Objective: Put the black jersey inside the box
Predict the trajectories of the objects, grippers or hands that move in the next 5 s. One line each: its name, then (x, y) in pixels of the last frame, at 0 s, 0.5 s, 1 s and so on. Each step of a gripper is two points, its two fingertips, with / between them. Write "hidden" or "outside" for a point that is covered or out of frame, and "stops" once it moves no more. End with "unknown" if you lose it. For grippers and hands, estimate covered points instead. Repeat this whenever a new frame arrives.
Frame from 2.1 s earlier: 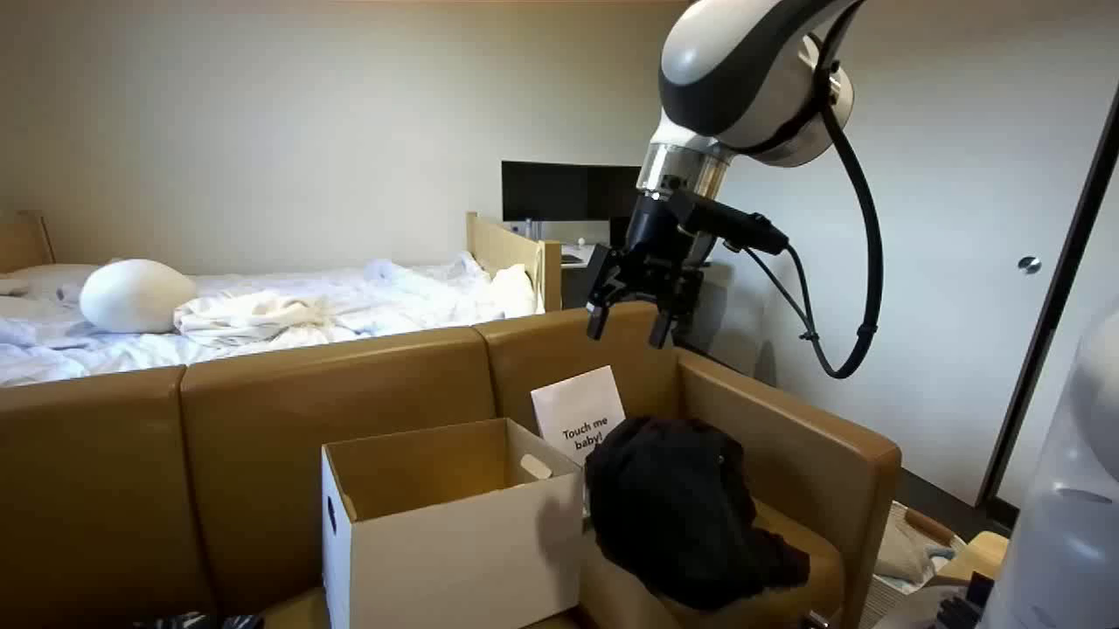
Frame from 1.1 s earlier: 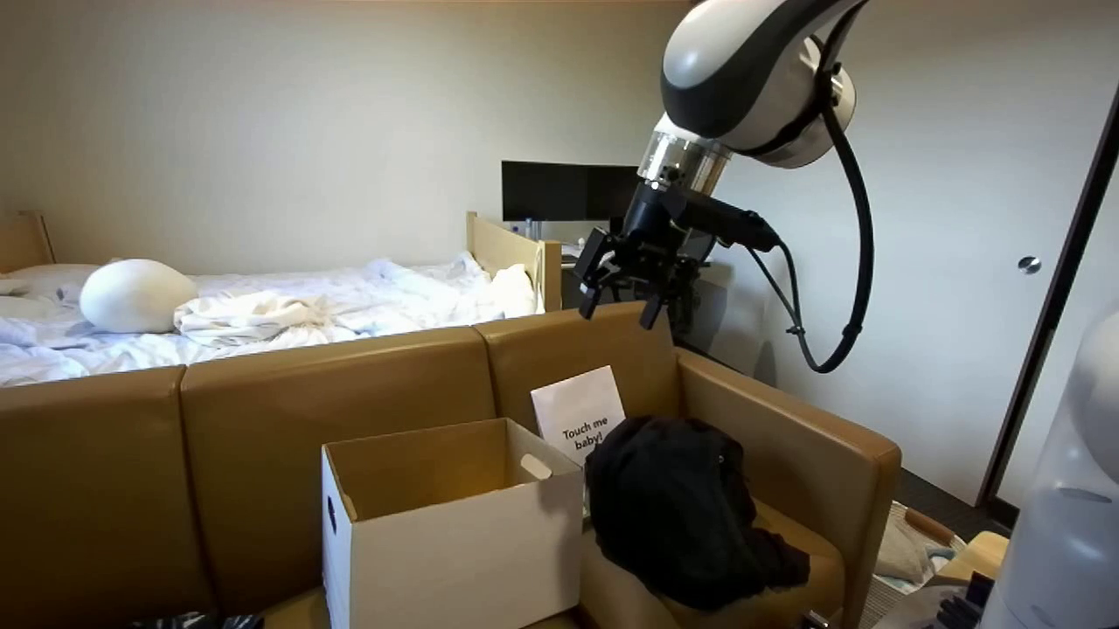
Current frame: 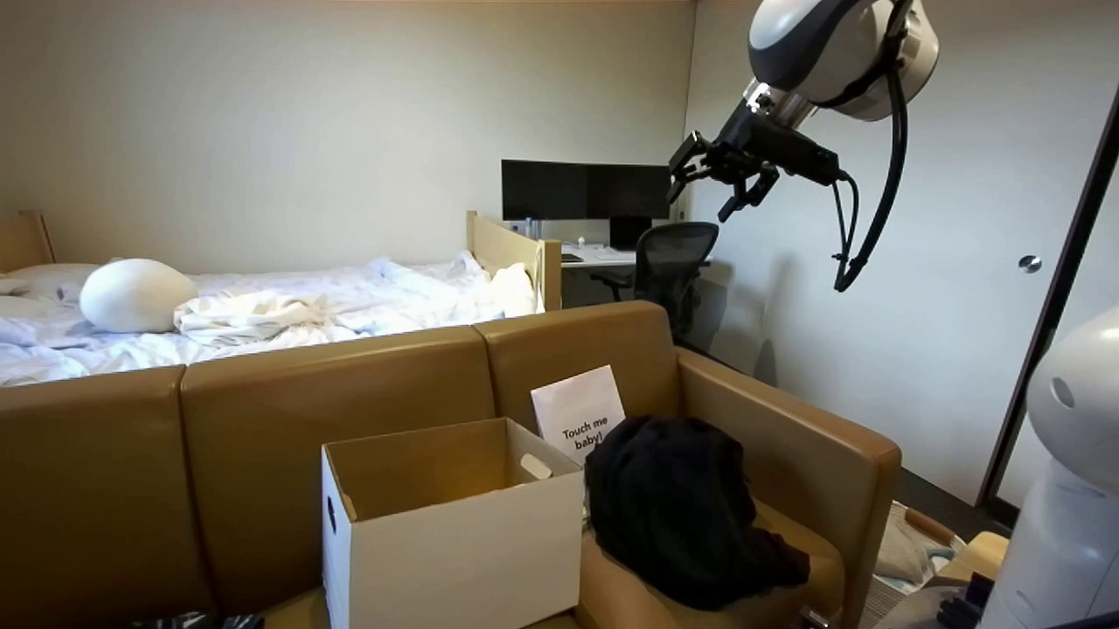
gripper: (717, 220)/(670, 203) (738, 236)/(696, 222) (732, 267)/(690, 257) (701, 248)/(659, 234) (696, 277)/(655, 262) (709, 314)/(669, 307) (711, 334)/(670, 329) (698, 350)/(657, 346) (678, 388)/(640, 386) (685, 429)/(648, 430) (692, 444)/(655, 448)

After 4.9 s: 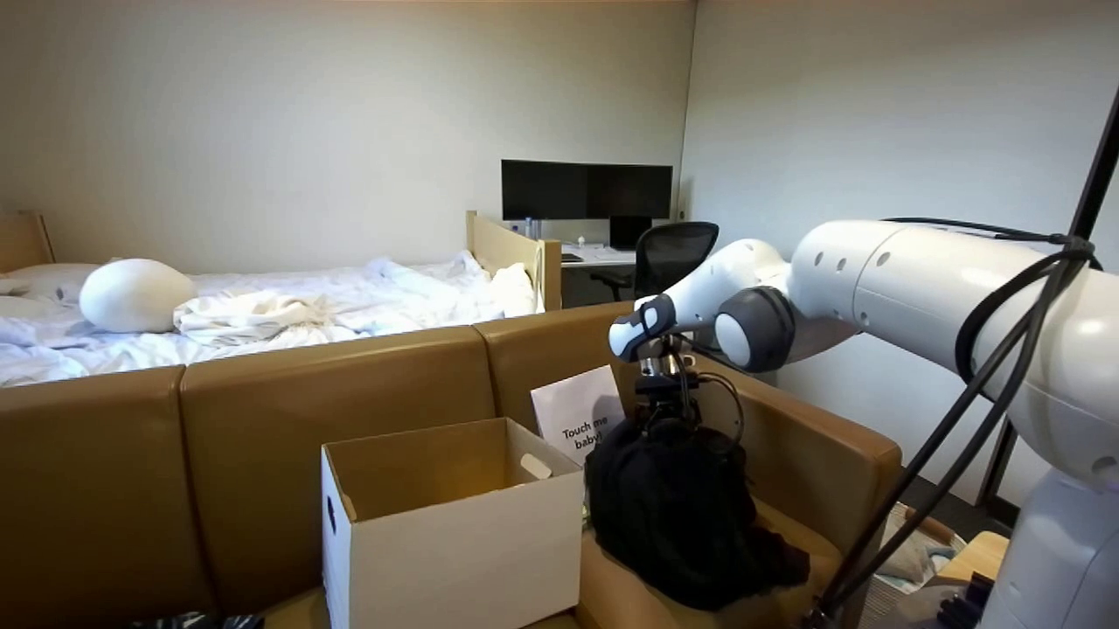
gripper: (691, 443)/(654, 446) (680, 450)/(652, 451) (653, 461)/(645, 460) (629, 448)/(615, 443) (618, 442)/(592, 425) (636, 467)/(606, 451) (640, 479)/(616, 468) (629, 473)/(620, 469) (625, 469)/(620, 466) (627, 440)/(621, 438) (630, 401)/(624, 400)

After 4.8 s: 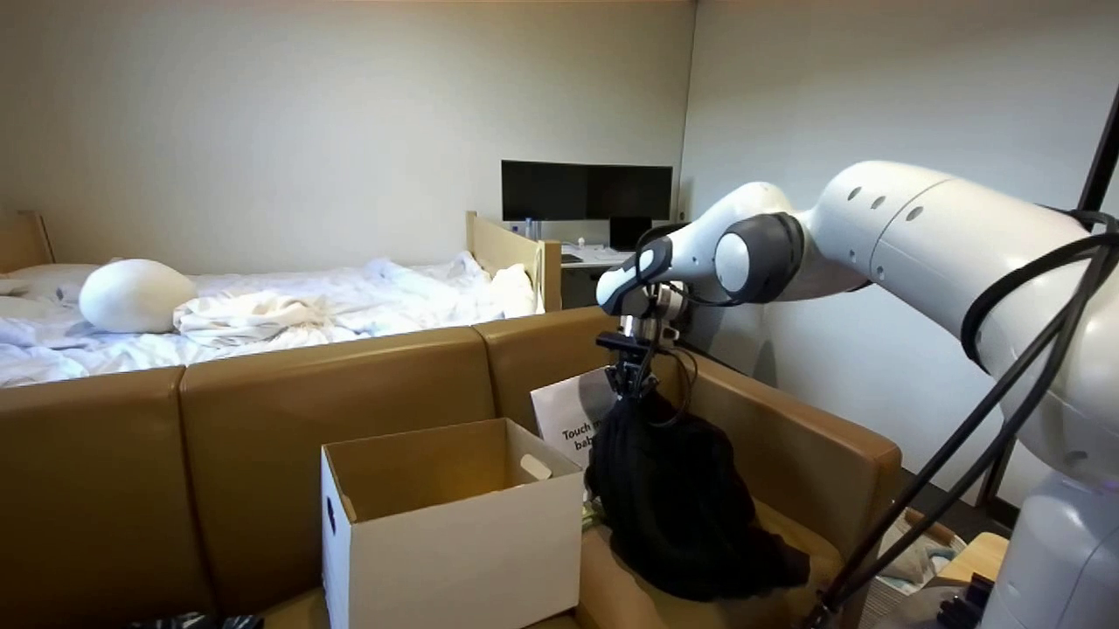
black jersey: (678, 505) (668, 496) (658, 486) (654, 482) (615, 436) (589, 362) (581, 306) (547, 240) (447, 204) (418, 203) (488, 269)
gripper: (631, 413)/(625, 411) (621, 383)/(615, 382) (602, 346)/(596, 344) (608, 341)/(601, 338) (598, 288)/(592, 286) (594, 200)/(587, 197) (591, 125)/(585, 120) (544, 71)/(537, 65) outside outside (475, 100)/(469, 94)

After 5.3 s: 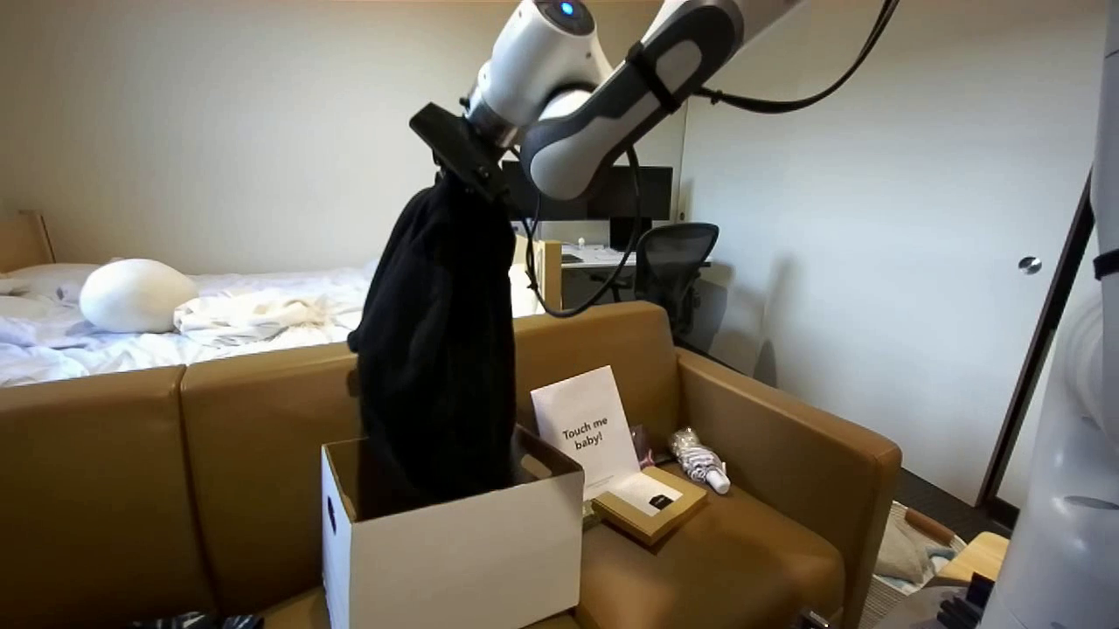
black jersey: (441, 356) (422, 406) (462, 425) (479, 448) (468, 466) (459, 471) (449, 474) (448, 495) stops
gripper: (448, 195)/(442, 189) (412, 292)/(406, 285) (504, 283)/(500, 278) (480, 371)/(475, 367) (440, 412)/(434, 408) (424, 430)/(416, 426) (425, 401)/(407, 390) (445, 381)/(410, 357) (502, 316)/(469, 288) (626, 294)/(582, 281) (707, 257)/(663, 257)

